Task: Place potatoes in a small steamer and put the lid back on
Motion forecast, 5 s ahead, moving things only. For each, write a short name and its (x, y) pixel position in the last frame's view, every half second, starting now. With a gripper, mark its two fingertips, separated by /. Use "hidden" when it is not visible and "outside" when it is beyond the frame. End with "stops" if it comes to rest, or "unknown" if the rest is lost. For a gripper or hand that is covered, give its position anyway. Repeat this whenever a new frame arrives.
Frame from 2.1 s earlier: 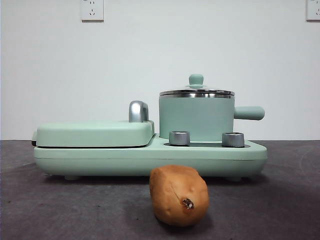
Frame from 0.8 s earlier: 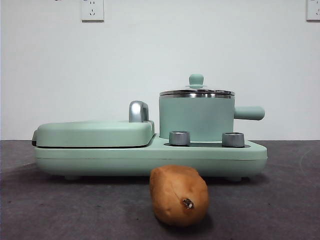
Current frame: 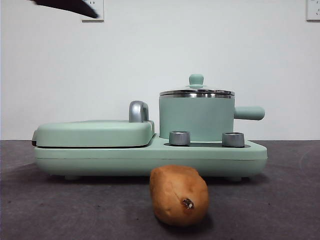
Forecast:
brown potato: (179, 196) (179, 196) (179, 196) (179, 196) (179, 196) (179, 196) (179, 196) (179, 196) (178, 190) (171, 116) (188, 69)
glass lid with green knob: (197, 88) (197, 88) (197, 88) (197, 88) (197, 81) (181, 51) (131, 19) (99, 4) (84, 0) (73, 0) (61, 0)
left gripper: (98, 17)/(120, 0) (159, 39)/(185, 12) (184, 65)/(212, 50) (188, 86)/(211, 80) (192, 76)/(207, 76) (174, 42)/(192, 42) (135, 14)/(153, 14) outside outside outside outside
right gripper: outside outside outside outside outside outside (179, 77)/(238, 111) (144, 172)/(211, 184) (147, 193)/(202, 190) (151, 119)/(191, 113) (175, 72)/(202, 68)

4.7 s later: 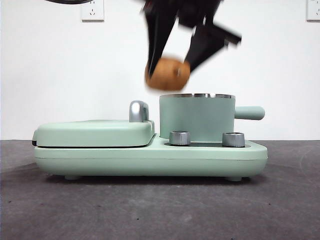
brown potato: (167, 74) (197, 67) hidden hidden hidden hidden hidden hidden hidden hidden hidden
glass lid with green knob: (68, 0) (58, 0) (73, 0) (87, 0) (132, 23) (173, 53) (194, 73) (197, 85) (196, 87) stops
left gripper: outside outside outside outside (143, 25)/(162, 23) (165, 44)/(184, 43) (186, 66)/(204, 65) (190, 81)/(206, 81) (189, 84)/(205, 84) (182, 69)/(202, 66) (175, 55)/(199, 49)
right gripper: (150, 77)/(186, 74) (186, 69)/(209, 65) (196, 59)/(223, 60) (209, 45)/(239, 50) outside outside outside outside outside outside outside

